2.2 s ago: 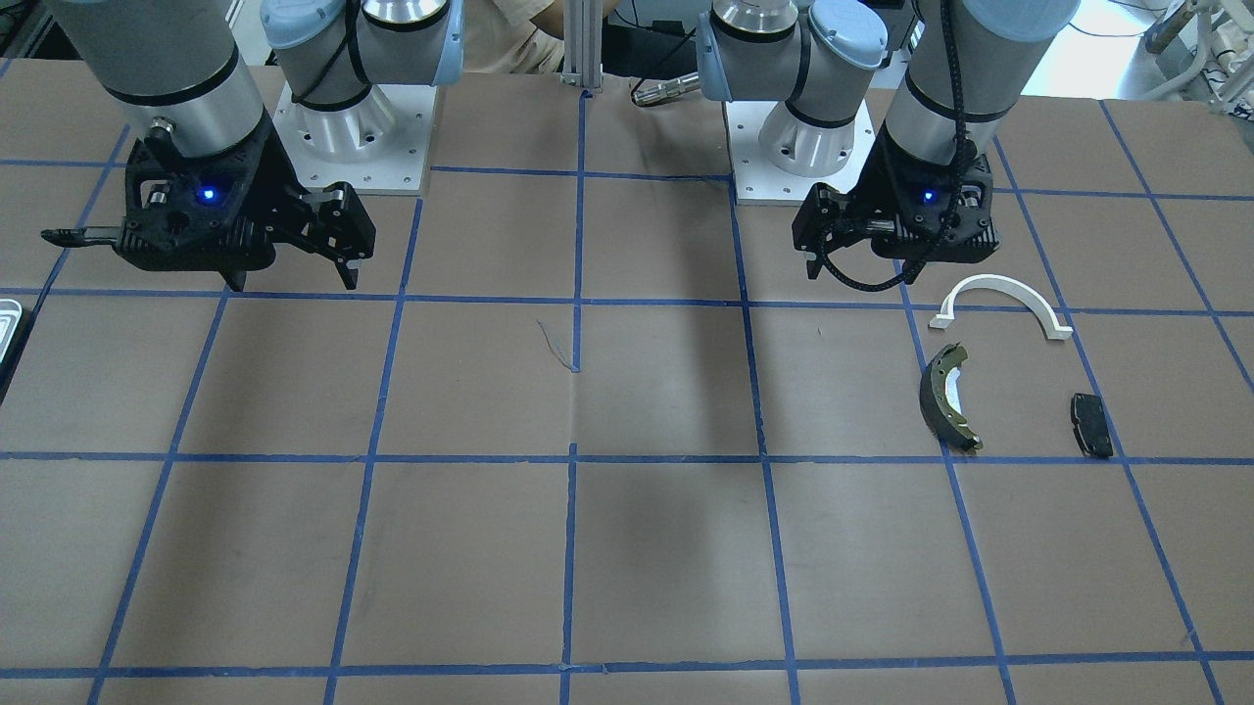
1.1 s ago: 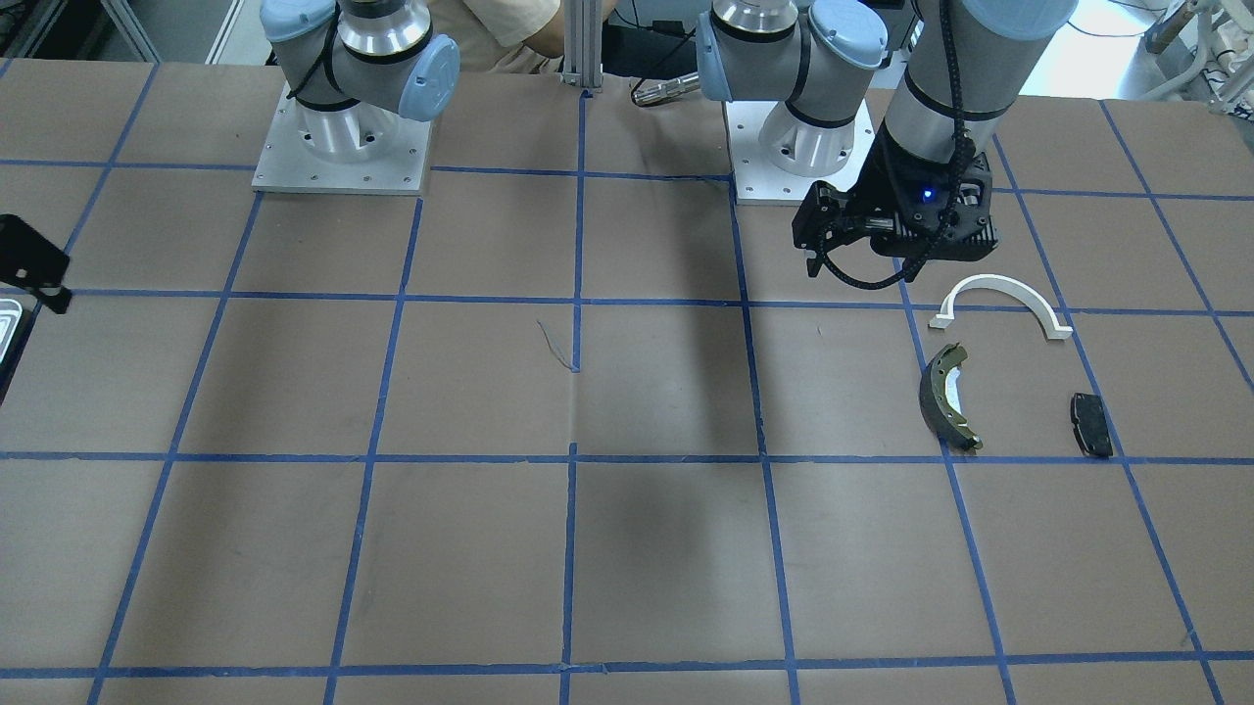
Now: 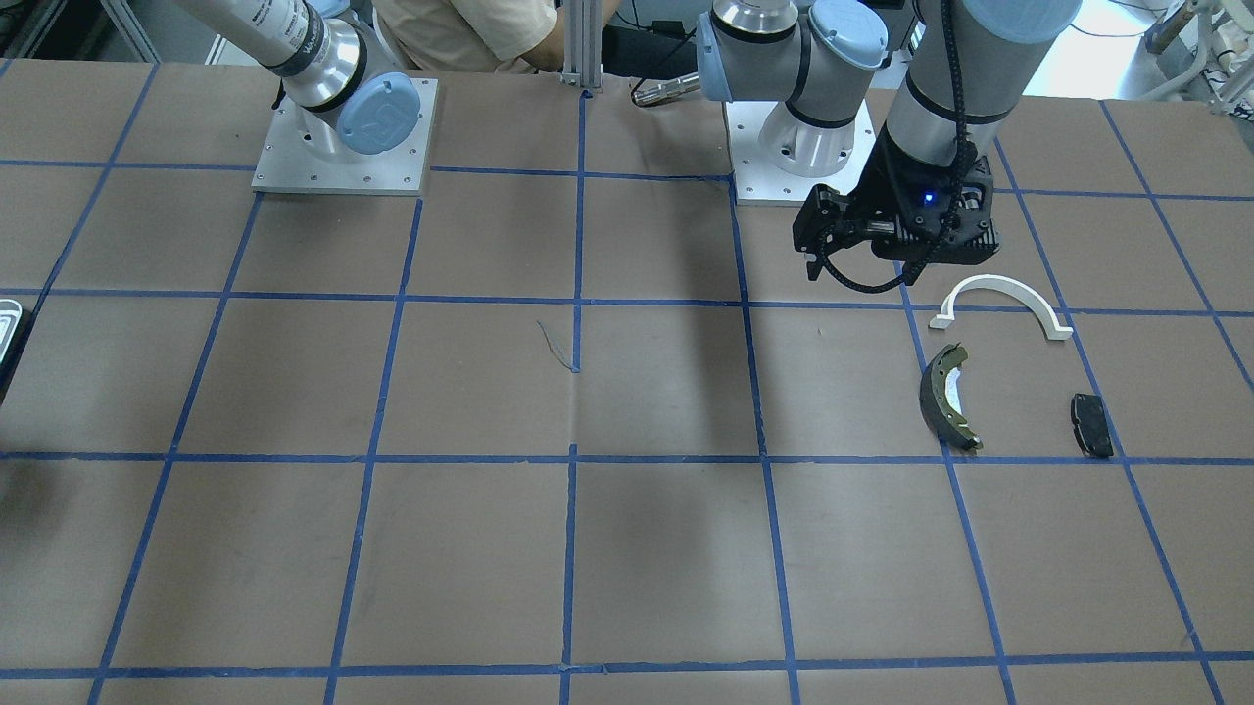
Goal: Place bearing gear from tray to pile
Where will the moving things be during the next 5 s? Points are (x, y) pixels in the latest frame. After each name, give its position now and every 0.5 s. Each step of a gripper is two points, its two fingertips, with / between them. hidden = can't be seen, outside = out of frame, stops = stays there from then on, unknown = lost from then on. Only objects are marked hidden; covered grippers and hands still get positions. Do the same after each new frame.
robot's right gripper: outside outside outside outside outside outside outside (139, 476)/(116, 476) (439, 457)/(419, 456) (602, 414)/(584, 412) (613, 414)/(574, 412)

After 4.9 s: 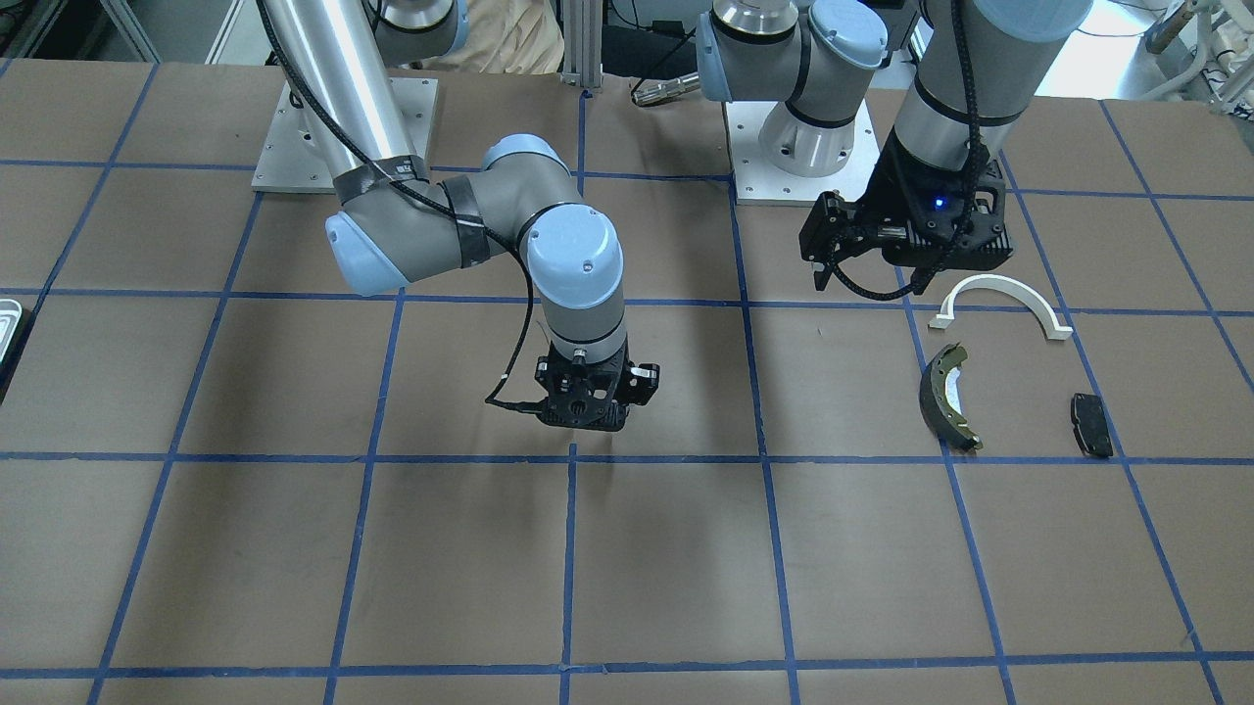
robot's left gripper: (907, 291)/(819, 287) (869, 346)/(786, 343) (765, 383)/(687, 382) (695, 408)/(623, 409) (664, 414)/(605, 415) (654, 412)/(604, 412) (652, 412)/(603, 411) (642, 407)/(613, 407) (641, 413)/(624, 412) (747, 448)/(728, 446) (926, 472)/(905, 469)
robot's right gripper: (618, 411)/(583, 408) (470, 455)/(391, 466) (252, 433)/(164, 463) (55, 372)/outside outside outside outside outside outside stops

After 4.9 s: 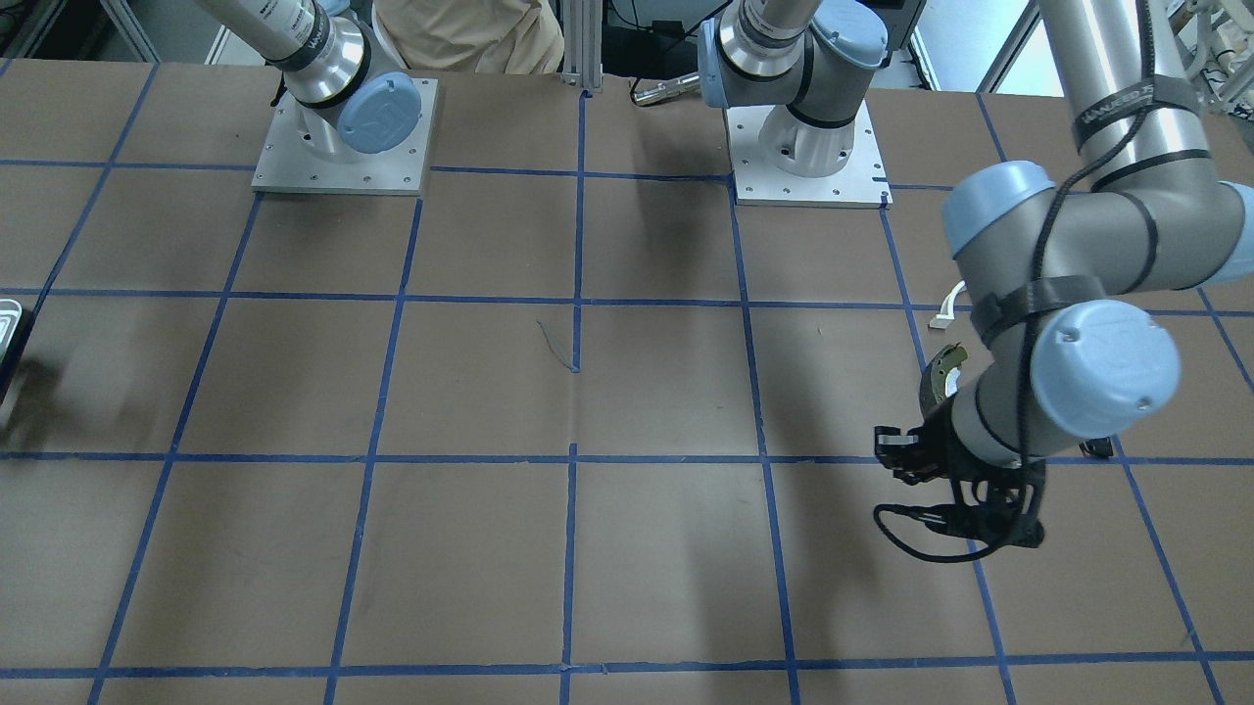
robot's left gripper: (910, 471)/(889, 469) (1023, 460)/(1003, 456) (1053, 436)/(1035, 431) (1034, 425)/(1017, 421) (1026, 407)/(1010, 404) (1023, 403)/(1008, 399) (1019, 403)/(1003, 400) (1007, 402)/(992, 399) (1020, 407)/(981, 398) (1029, 441)/(962, 425) (941, 439)/(862, 431)
robot's right gripper: outside outside outside outside outside (162, 461)/(145, 477) (383, 464)/(366, 476) (557, 424)/(540, 432) (622, 405)/(589, 416) (571, 417)/(493, 438) (396, 386)/(290, 400)

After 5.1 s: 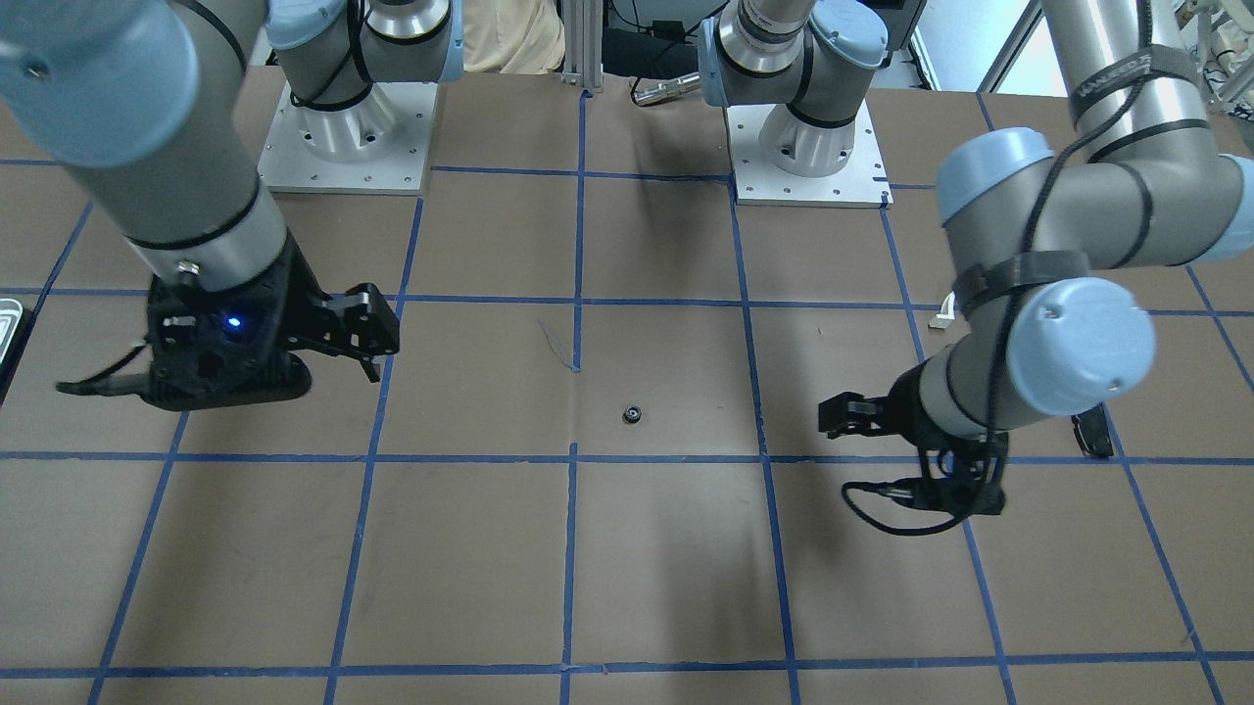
robot's left gripper: (910, 435)/(831, 430) (746, 419)/(671, 423) (686, 415)/(618, 421) (664, 408)/(608, 413) (650, 406)/(613, 408) (651, 401)/(615, 403) (636, 406)/(636, 406) (654, 420)/(653, 420) (661, 422)/(637, 425) (681, 419)/(616, 425) (664, 419)/(619, 423)
robot's right gripper: (371, 373)/(263, 386) (321, 330)/(210, 334) (320, 319)/(214, 322) stops

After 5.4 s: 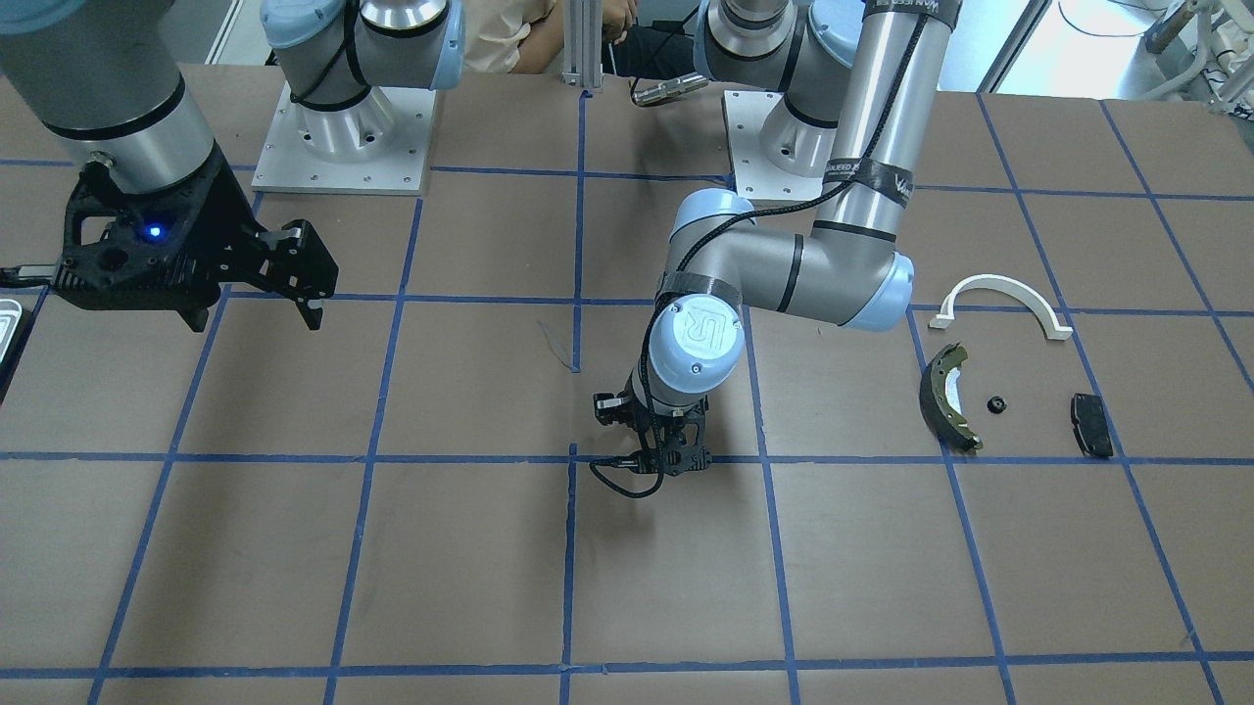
robot's left gripper: (648, 419)/(627, 421) (671, 434)/(649, 435) (828, 462)/(805, 462) (1007, 435)/(984, 432) (1062, 401)/(1042, 398) (1040, 393)/(1021, 391) (1028, 394)/(1009, 391) (1023, 395)/(1006, 393) (1026, 396)/(1005, 394) (1046, 400)/(1008, 396) (1113, 403)/(1044, 394)

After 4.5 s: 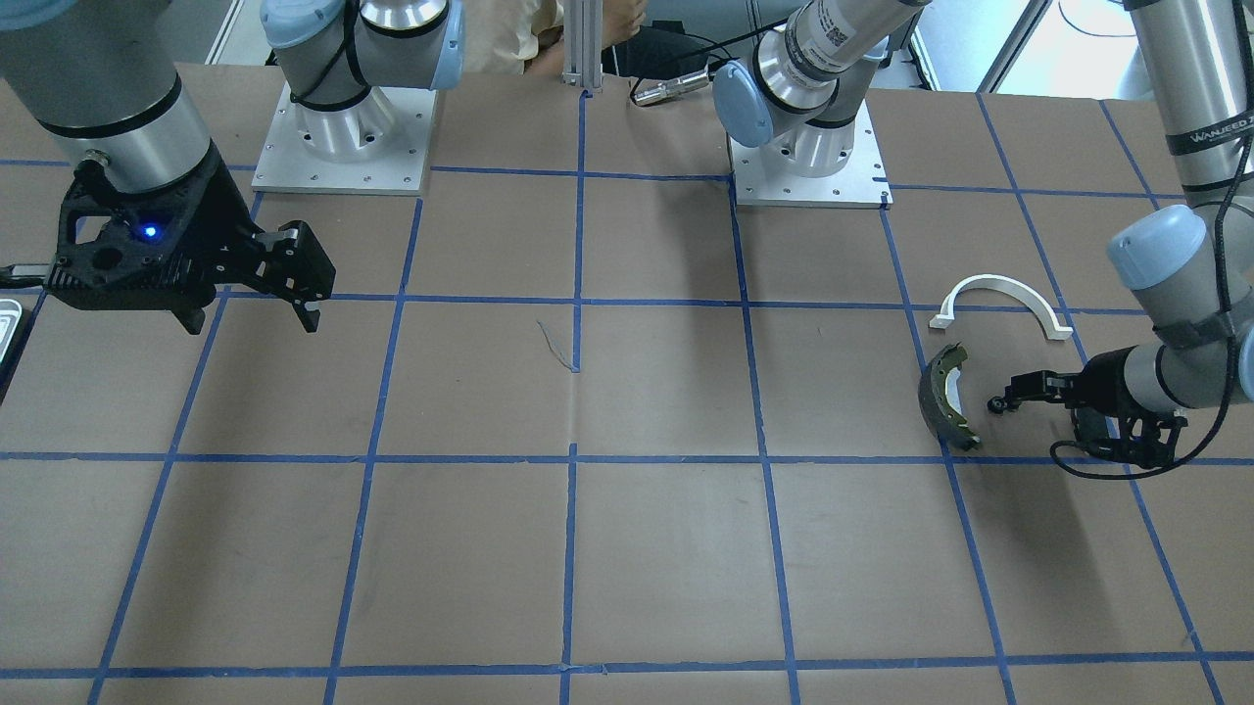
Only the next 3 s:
robot's left gripper: (1051, 400)/(1009, 396) (1118, 403)/(1046, 394) (1103, 384)/(1008, 373) (952, 334)/(856, 323) (899, 289)/(807, 277) (925, 263)/(833, 256) (911, 264)/(821, 255)

